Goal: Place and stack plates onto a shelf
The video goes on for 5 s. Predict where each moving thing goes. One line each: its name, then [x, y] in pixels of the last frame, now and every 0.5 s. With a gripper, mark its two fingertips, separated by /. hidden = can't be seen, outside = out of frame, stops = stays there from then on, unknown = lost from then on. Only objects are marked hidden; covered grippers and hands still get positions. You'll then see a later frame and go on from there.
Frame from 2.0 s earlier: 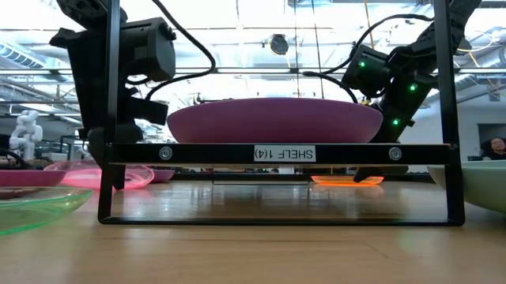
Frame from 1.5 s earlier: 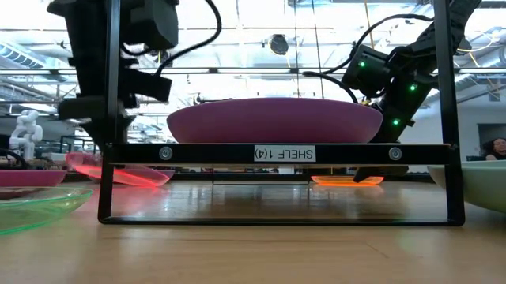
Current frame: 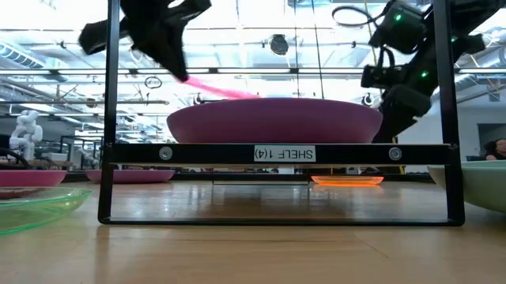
translucent pink plate: [221, 90] [236, 88] [236, 112] hidden hidden hidden hidden hidden hidden hidden hidden
robot's left gripper: [186, 79]/[186, 79] [206, 80]/[206, 80] [212, 111]/[211, 111] [224, 124]/[224, 124] [224, 131]/[223, 131] [224, 139]/[223, 139] [231, 148]/[230, 149] [232, 147]/[232, 147] [236, 143]/[230, 149] [228, 133]/[221, 141] [200, 114]/[191, 120]
robot's right gripper: [373, 142]/[373, 141] [373, 122]/[372, 124] [373, 121]/[372, 123] [372, 121]/[372, 123] [372, 121]/[371, 123] [369, 118]/[368, 120] [370, 119]/[369, 121] [371, 120]/[370, 121] [371, 120]/[370, 121] [361, 106]/[359, 108] [362, 71]/[359, 79]

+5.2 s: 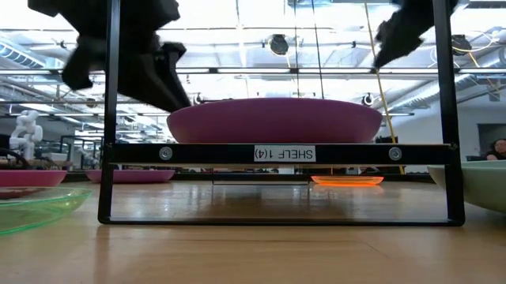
translucent green plate: [492, 170] [492, 170] [492, 170] [492, 170] [492, 170] [492, 170] [492, 170] [496, 164] [500, 157] hidden [459, 163]
robot's left gripper: [190, 109]/[181, 113] [160, 110]/[148, 113] [157, 111]/[145, 113] stops
robot's right gripper: [383, 54]/[376, 66] outside outside outside outside outside outside outside outside outside outside

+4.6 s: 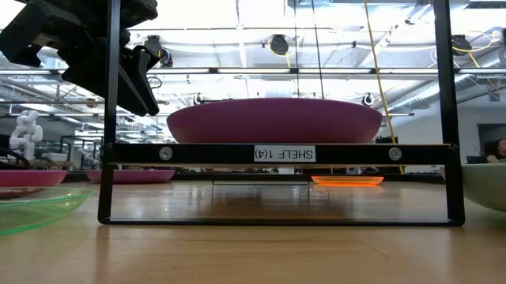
translucent green plate: hidden [459, 163] [395, 126] [348, 96] [307, 92] [274, 95] [262, 104] hidden hidden hidden hidden
robot's left gripper: [156, 112]/[144, 113] [156, 112]/[144, 113] [155, 112]/[144, 113] [155, 112]/[144, 113] [155, 112]/[144, 113] [155, 112]/[145, 113] [155, 107]/[145, 106] [151, 105]/[140, 104] [154, 102]/[143, 100] stops
robot's right gripper: outside [504, 133]/[504, 133] [428, 103]/[428, 103] [371, 84]/[371, 84] [317, 80]/[317, 80] [297, 85]/[297, 85] [287, 103]/[287, 103] [283, 111]/[283, 111] [289, 120]/[289, 120] [286, 121]/[286, 121] [286, 122]/[284, 119]

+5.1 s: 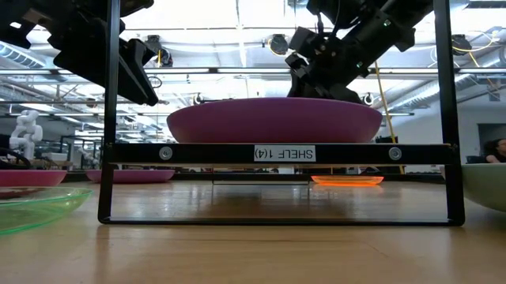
opaque magenta plate: [14, 181] [14, 181] [14, 181] [14, 181] [14, 181] [14, 181] [16, 181] [17, 181] [21, 181] [24, 181] [35, 162]
robot's left gripper: [155, 102]/[144, 100] [143, 107]/[131, 105] [124, 104]/[108, 102] [63, 144]/[38, 147] [69, 152]/[47, 157] [79, 156]/[58, 159] [76, 170]/[55, 174] [80, 171]/[61, 174] [81, 181]/[61, 184] [70, 183]/[64, 184] [79, 166]/[74, 166]
robot's right gripper: [285, 121]/[282, 117] [294, 90]/[291, 86] [324, 37]/[322, 37] [334, 34]/[331, 34] stops

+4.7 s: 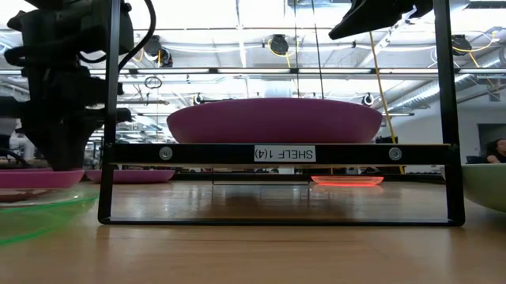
opaque magenta plate: [25, 181] [41, 149] [65, 113] [122, 62] [189, 31] [242, 38] [270, 63] [269, 82] [265, 89] [261, 102] [260, 107]
opaque purple plate: [274, 121] [274, 121] [274, 121] [274, 121] [274, 121] [274, 121] [274, 121] [274, 121] [274, 121] [268, 121] [262, 121]
robot's left gripper: [73, 179]/[67, 180] [87, 146]/[83, 146] [111, 72]/[108, 72] [132, 48]/[131, 47] [171, 12]/[172, 10] [218, 37]/[219, 35] [235, 62]/[235, 60] [239, 83]/[240, 81] [238, 86]/[239, 84] [239, 89]/[240, 87] [241, 96]/[243, 91]
robot's right gripper: [334, 34]/[332, 34] [334, 34]/[332, 34] [334, 34]/[332, 34] [334, 34]/[332, 34] [334, 34]/[332, 34] [336, 31]/[334, 31] [355, 14]/[353, 15] stops

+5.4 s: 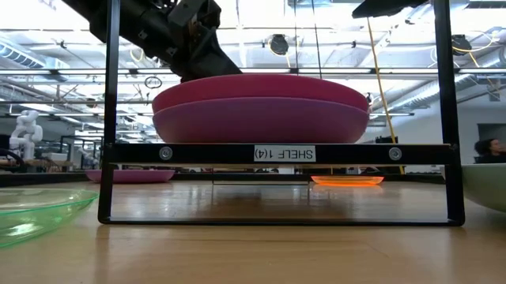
robot's left gripper: [244, 86]/[246, 81] [215, 83]/[215, 79] [176, 86]/[170, 79] [167, 106]/[162, 103] [172, 112]/[169, 108] [184, 98]/[182, 94] [193, 95]/[192, 93] [189, 96]/[188, 92] [185, 95]/[183, 91] stops
robot's right gripper: [356, 11]/[354, 14] [357, 34]/[356, 37] [362, 45]/[360, 47] [361, 44]/[359, 47] [361, 44]/[359, 47] [361, 44]/[359, 47] [356, 76]/[356, 77] [363, 138]/[363, 135] [359, 162]/[357, 157] [366, 176]/[365, 168] [359, 181]/[358, 176]

